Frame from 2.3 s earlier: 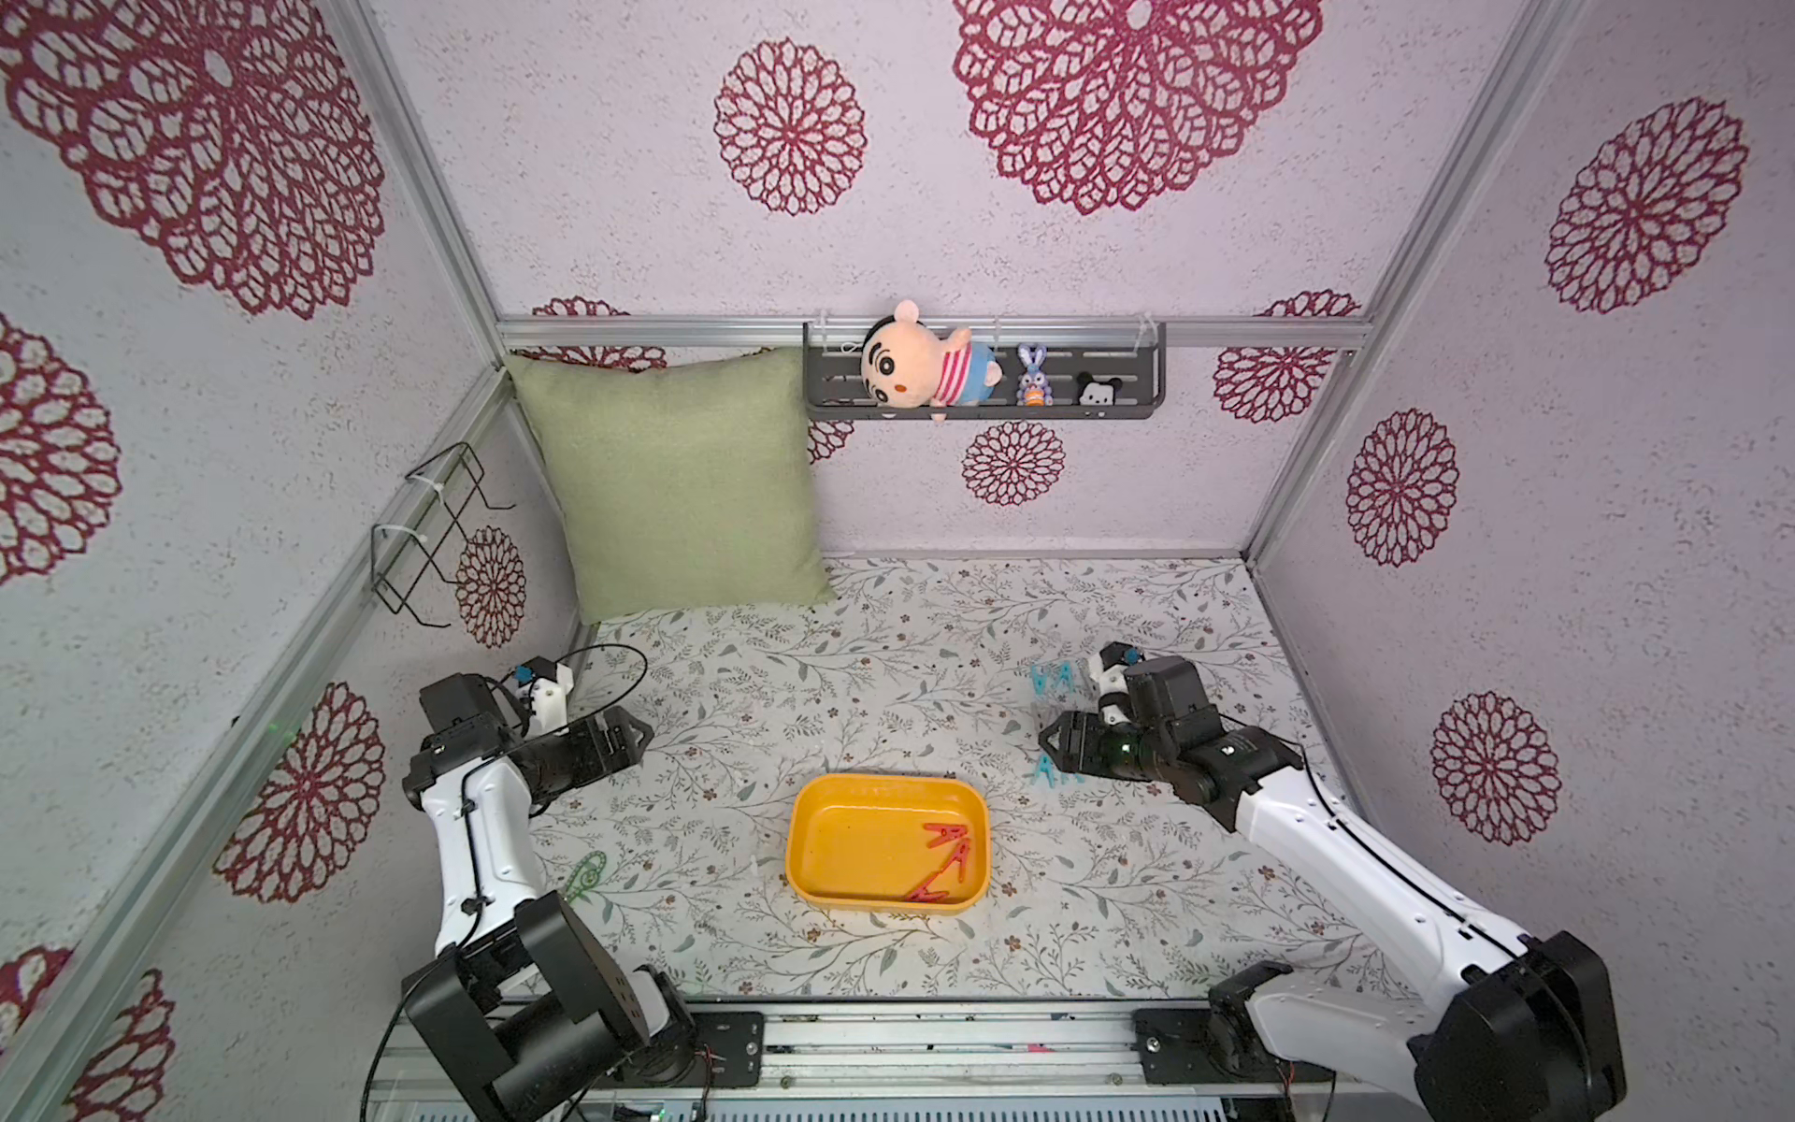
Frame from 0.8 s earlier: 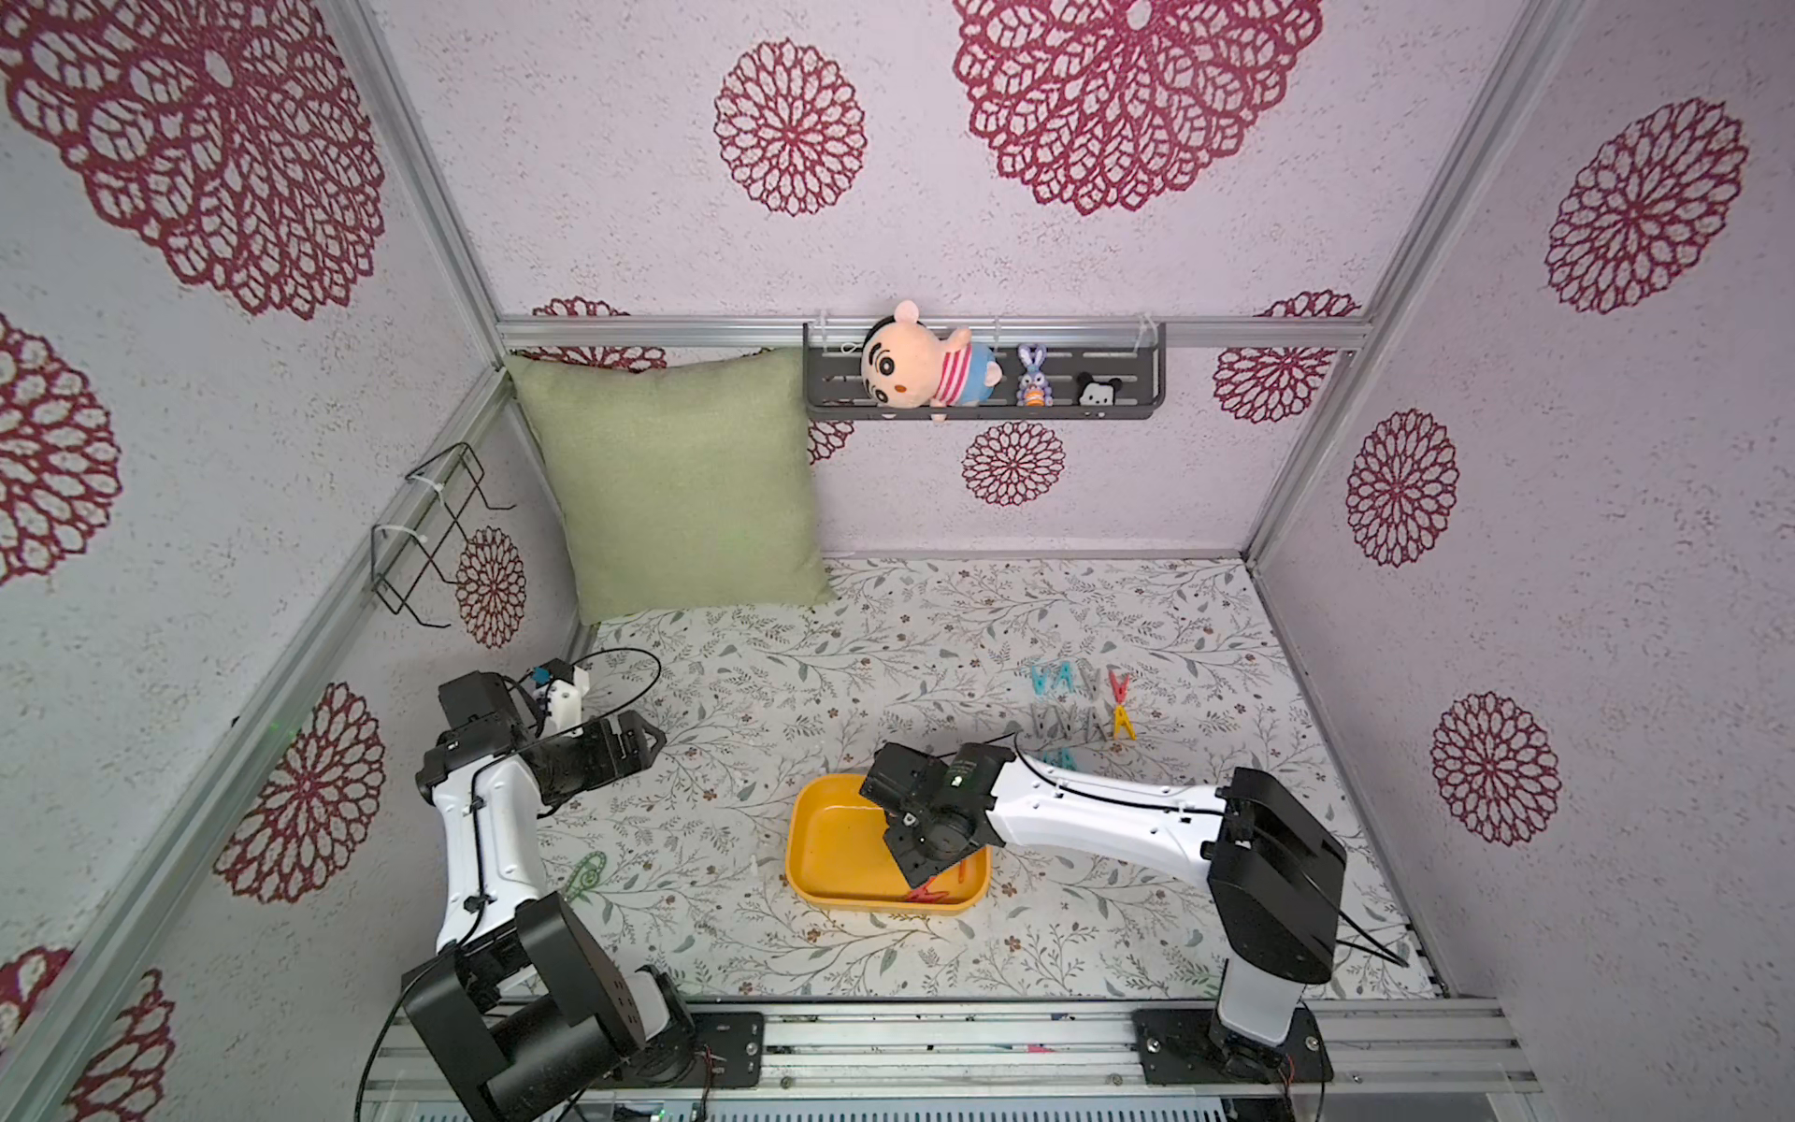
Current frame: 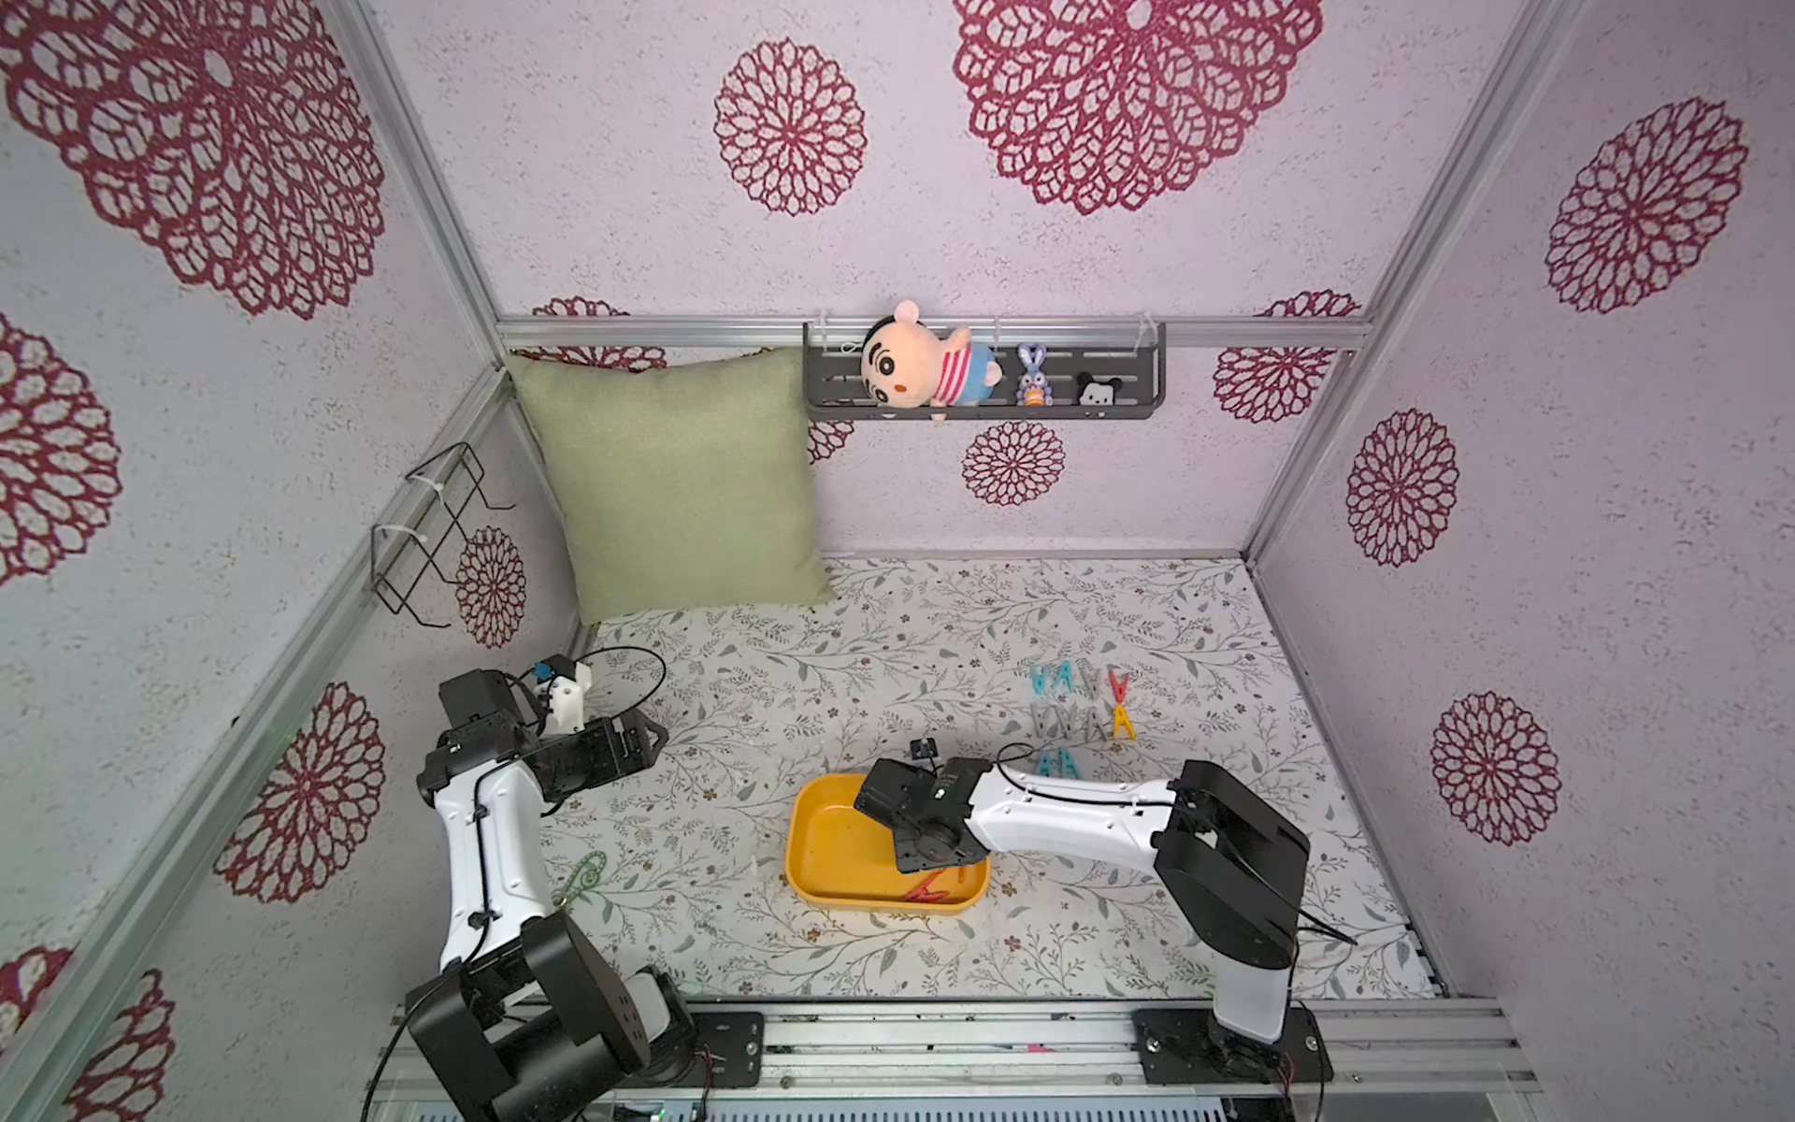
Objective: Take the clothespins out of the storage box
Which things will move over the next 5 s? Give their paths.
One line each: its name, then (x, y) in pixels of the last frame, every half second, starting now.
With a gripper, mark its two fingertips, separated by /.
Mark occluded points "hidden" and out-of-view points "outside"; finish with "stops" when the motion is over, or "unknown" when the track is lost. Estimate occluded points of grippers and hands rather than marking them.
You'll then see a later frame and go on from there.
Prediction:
robot's right gripper: (914, 847)/(950, 843) (907, 827)/(939, 837) (913, 822)/(933, 841) (917, 826)/(934, 844) (928, 833)/(944, 850) (933, 832)/(945, 845) (932, 832)/(937, 837) (931, 840)/(934, 842) (930, 812)/(933, 813) (1027, 745)/(1030, 745) (1112, 770)/(1114, 770)

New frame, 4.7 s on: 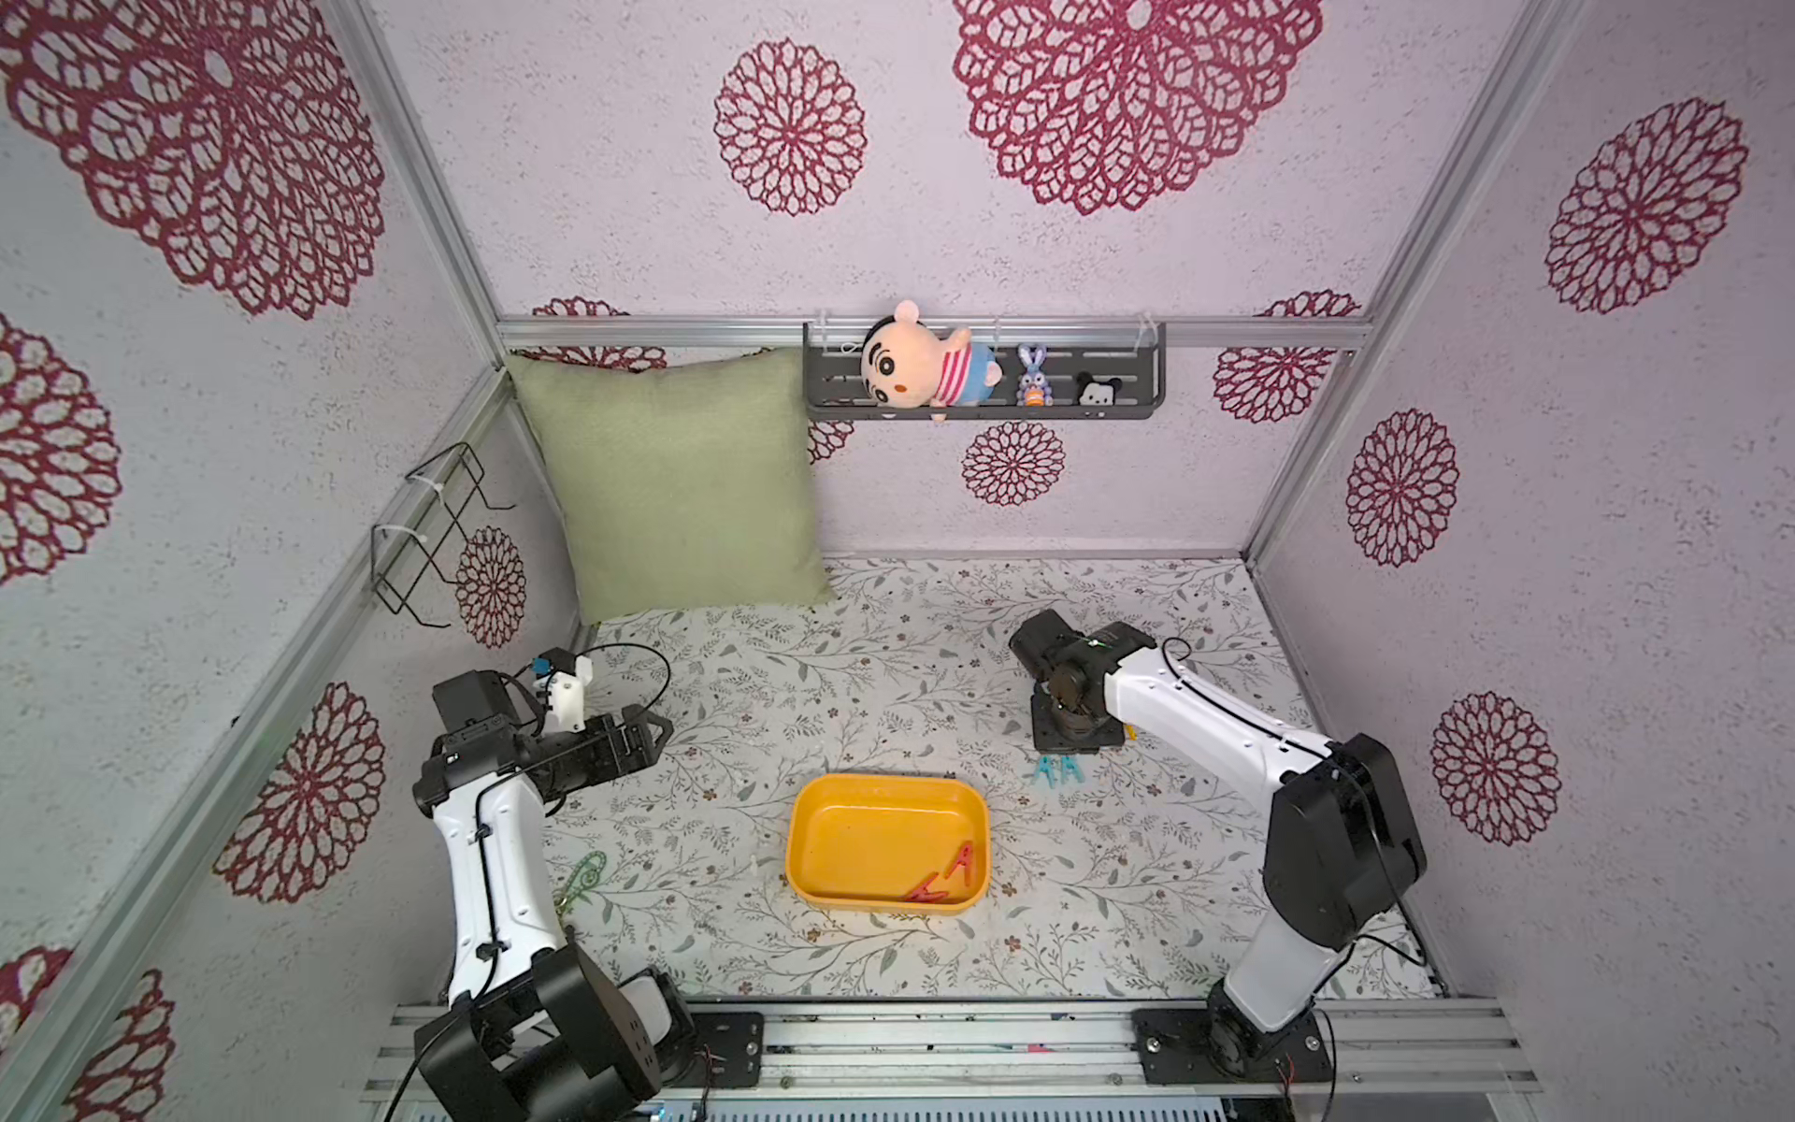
robot's right gripper: (1069, 743)/(1071, 743) (1115, 776)/(1117, 775) (1104, 775)/(1106, 774) (1105, 774)/(1108, 773) (1103, 778)/(1116, 773) (1086, 747)/(1107, 741) (1010, 689)/(1036, 685) (872, 754)/(896, 742) (822, 822)/(847, 805) (888, 875)/(915, 863) (933, 850)/(966, 849)

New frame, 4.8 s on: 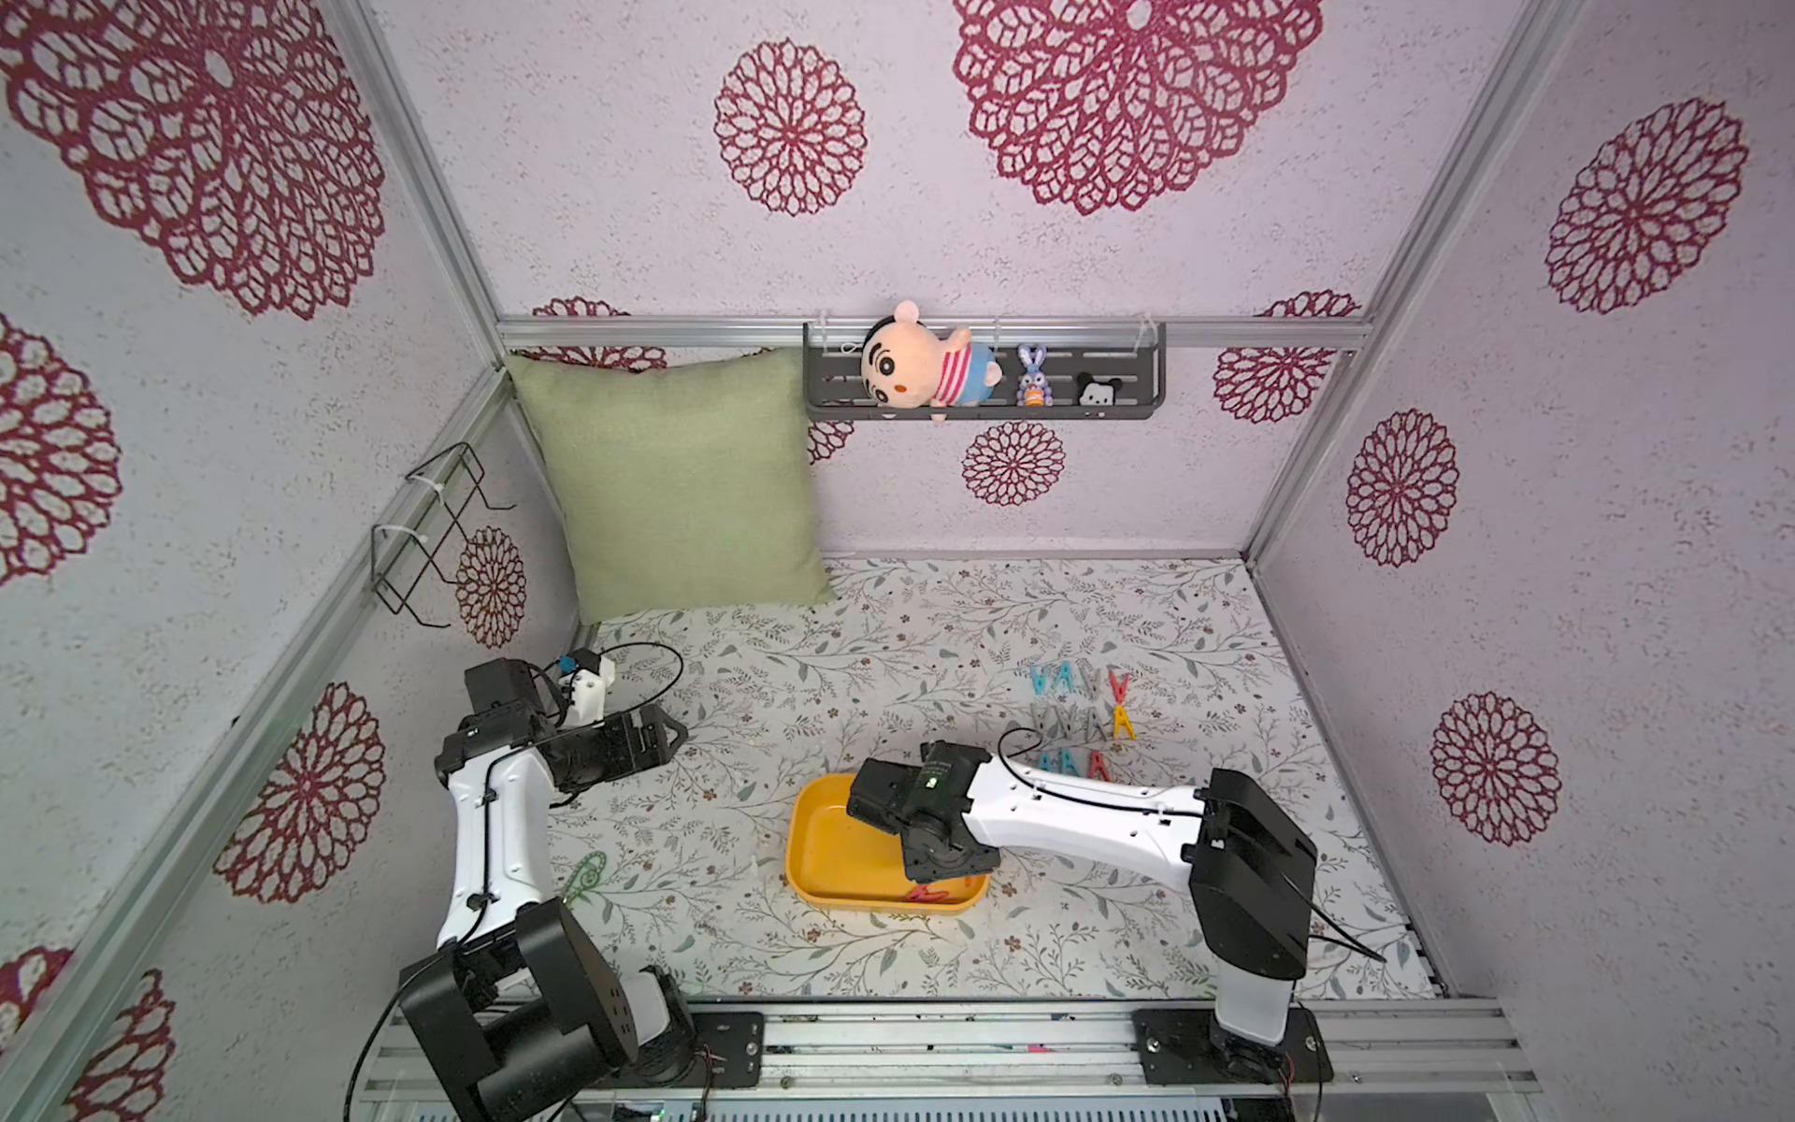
robot's right gripper: (936, 861)/(968, 856) (923, 846)/(953, 848) (934, 853)/(962, 859) (938, 852)/(965, 859) (907, 837)/(923, 839) (910, 828)/(931, 831) (941, 843)/(961, 850) (929, 830)/(948, 839) (936, 835)/(954, 843) (935, 836)/(940, 838) (931, 834)/(934, 835)

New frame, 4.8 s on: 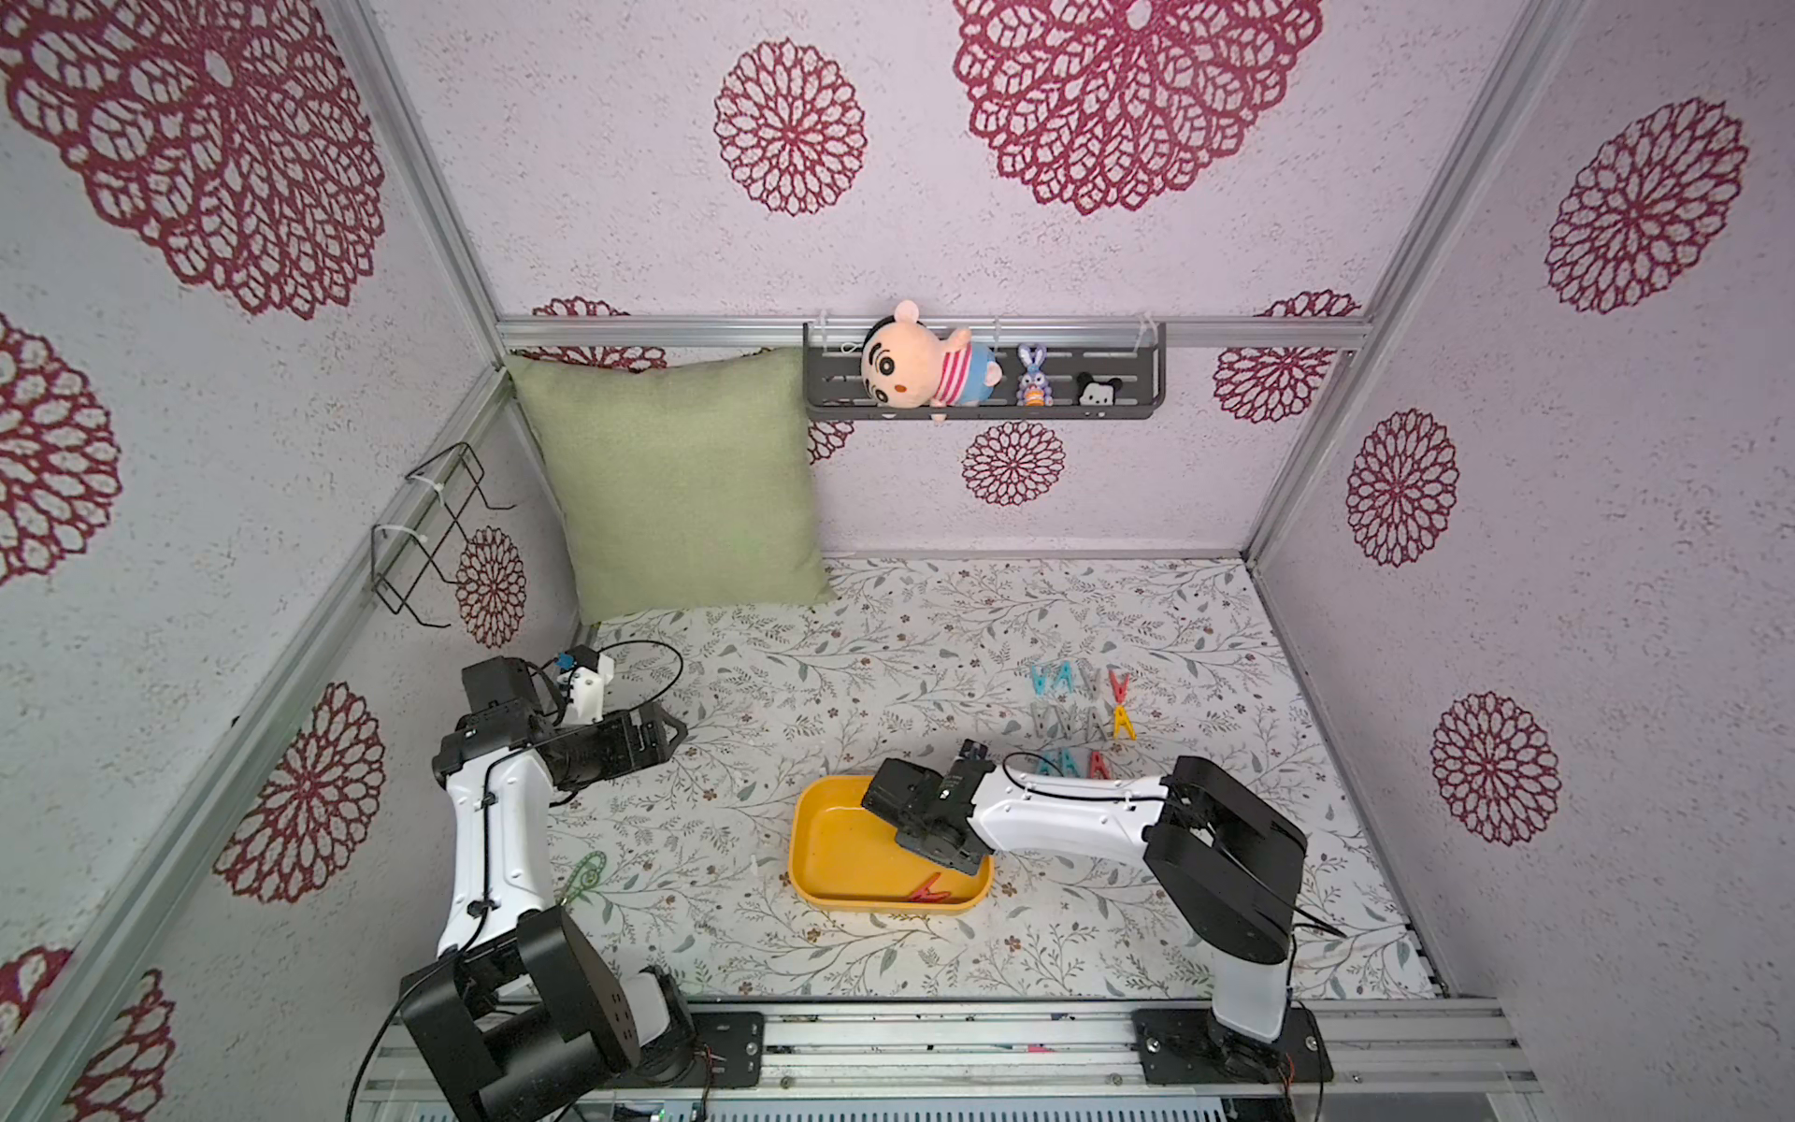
robot's left gripper: (625, 752)/(686, 730) (624, 750)/(685, 730) (623, 748)/(684, 728) (619, 748)/(681, 727) (619, 748)/(682, 727) (622, 748)/(683, 726) (622, 748)/(683, 726) (622, 748)/(683, 726) (622, 748)/(683, 726) (622, 748)/(684, 728) (698, 727)/(761, 742)
robot's right gripper: (937, 837)/(940, 838) (919, 816)/(921, 817) (1026, 731)/(1029, 731) (1132, 756)/(1134, 755) (1165, 758)/(1167, 758) (1144, 763)/(1146, 762) (1129, 774)/(1131, 773) (1130, 772)/(1133, 771) (1125, 776)/(1141, 770) (1120, 728)/(1138, 722) (1049, 687)/(1072, 684)

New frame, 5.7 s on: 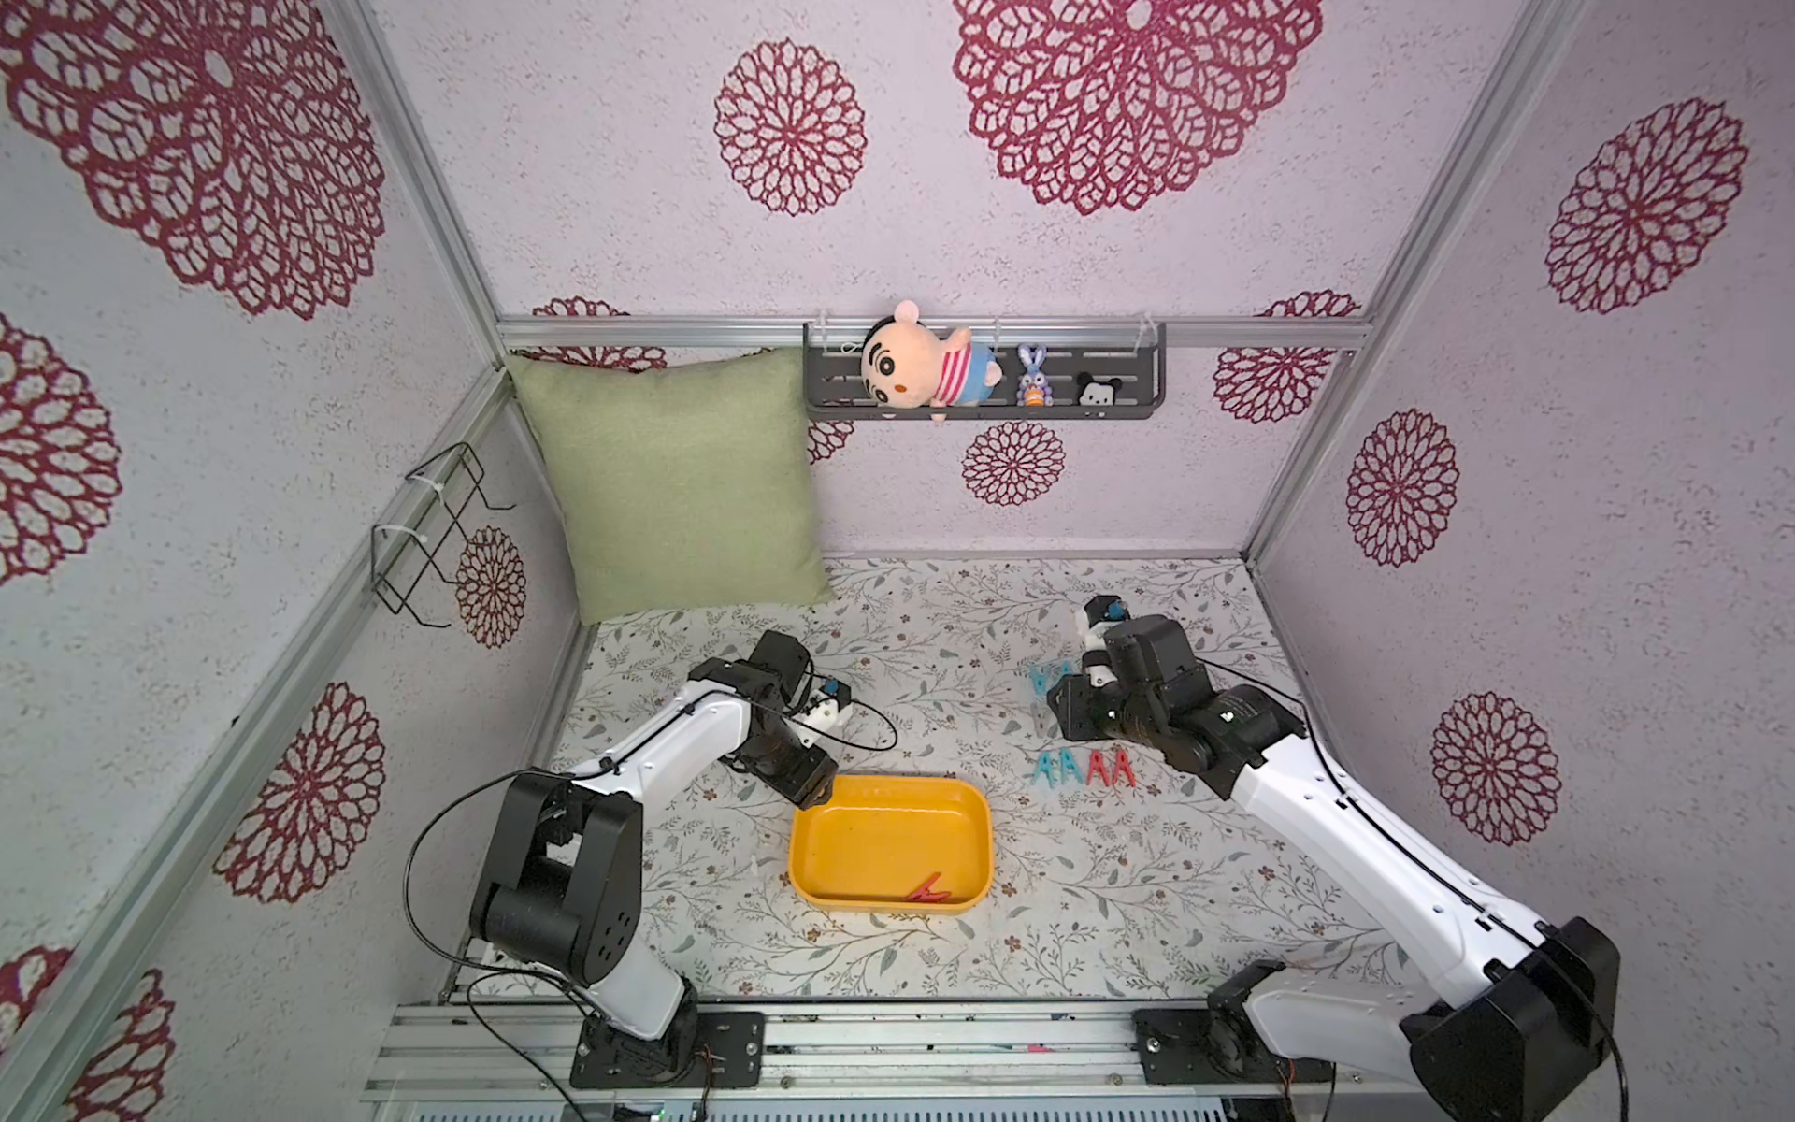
yellow storage box: (892, 844) (888, 838) (881, 821) (864, 804) stops
red clothespin: (928, 889) (924, 885) (917, 865) (903, 846) (897, 844) hidden hidden hidden hidden hidden hidden
robot's left gripper: (794, 777)/(827, 800) (803, 787)/(817, 797) (795, 777)/(801, 780) (769, 752)/(774, 756) stops
robot's right gripper: (1048, 698)/(1071, 697) (1052, 704)/(1074, 703) (1050, 722)/(1070, 724) (962, 789)/(981, 788) (889, 835)/(910, 828) (881, 848)/(903, 843) (884, 849)/(909, 848) (884, 841)/(909, 845) (888, 835)/(909, 840) (887, 817)/(905, 822) (890, 817)/(890, 817)

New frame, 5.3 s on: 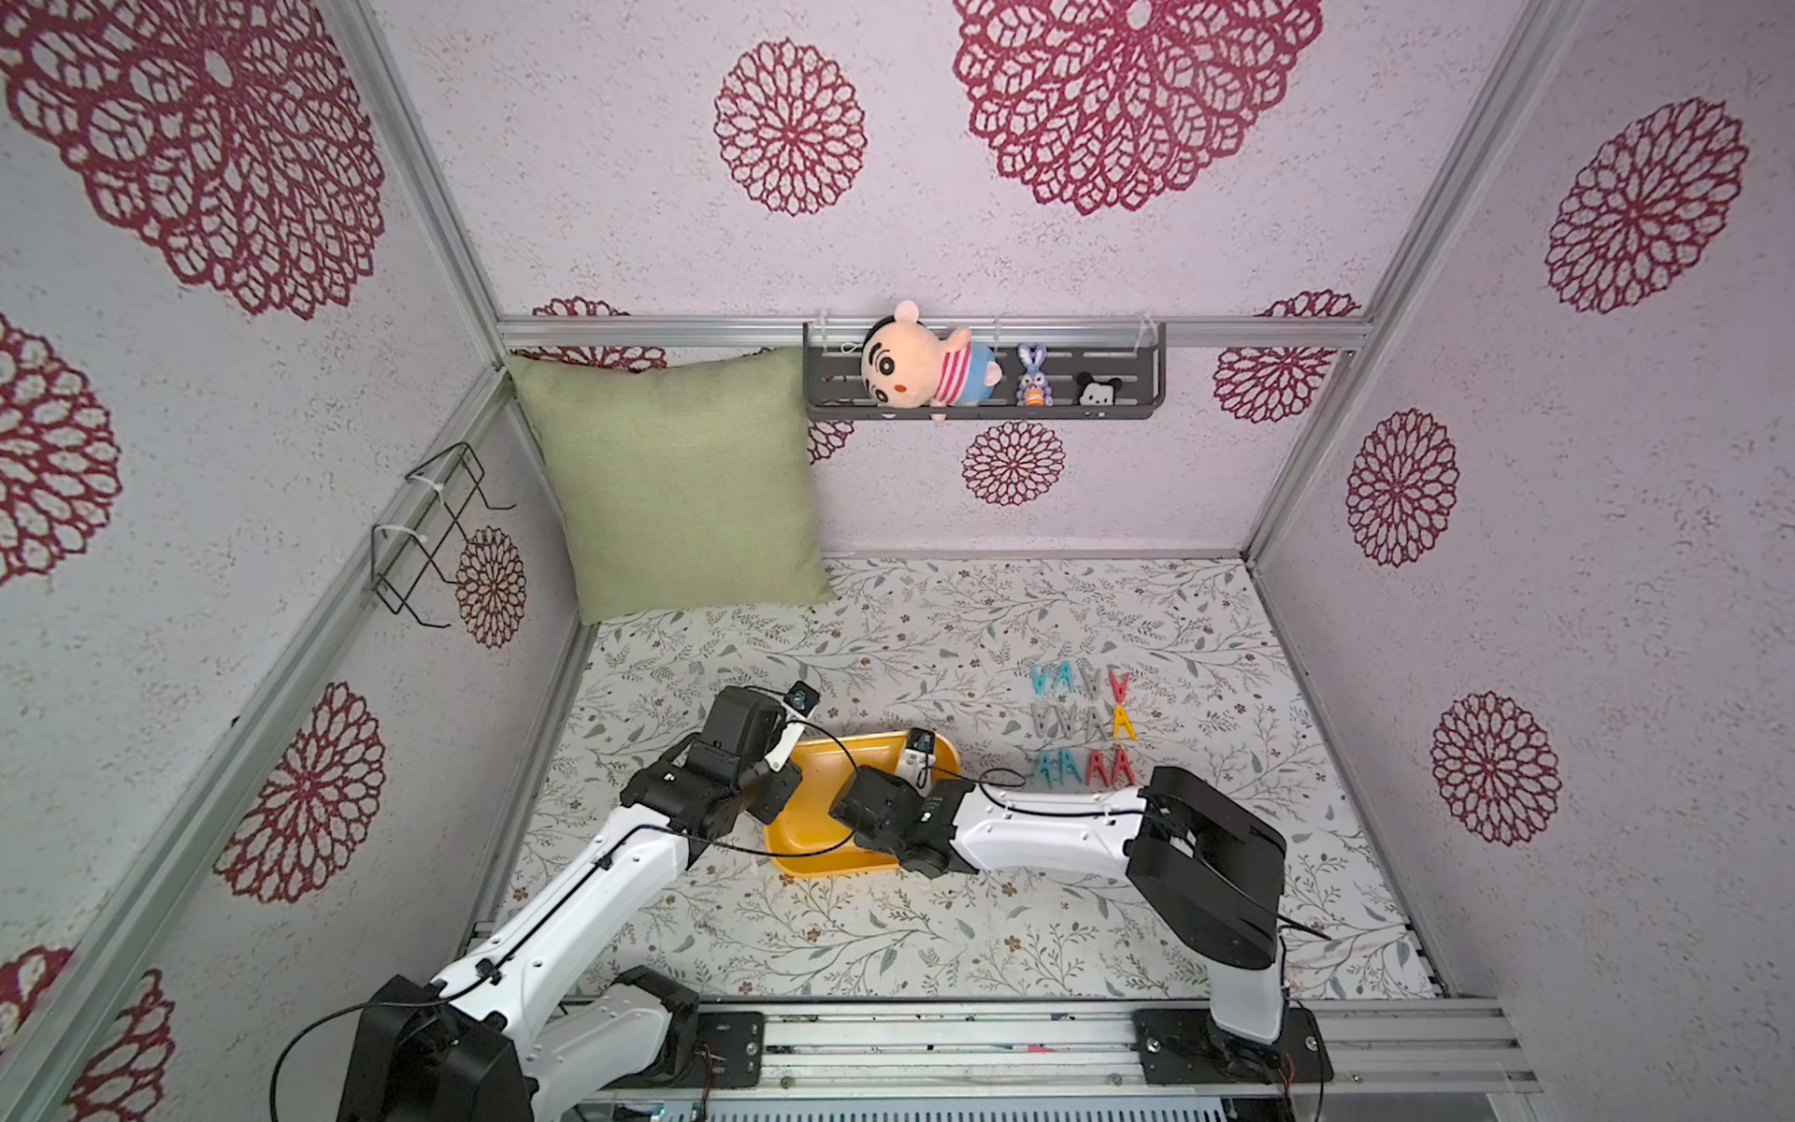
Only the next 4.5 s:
robot's right gripper: (889, 815)/(889, 815) (880, 823)/(913, 830) (864, 843)/(910, 847) (868, 837)/(889, 838) (884, 831)/(898, 832) (885, 813)/(890, 813) (892, 811)/(899, 811) (894, 819)/(912, 820) (896, 834)/(915, 837) (884, 832)/(905, 836)

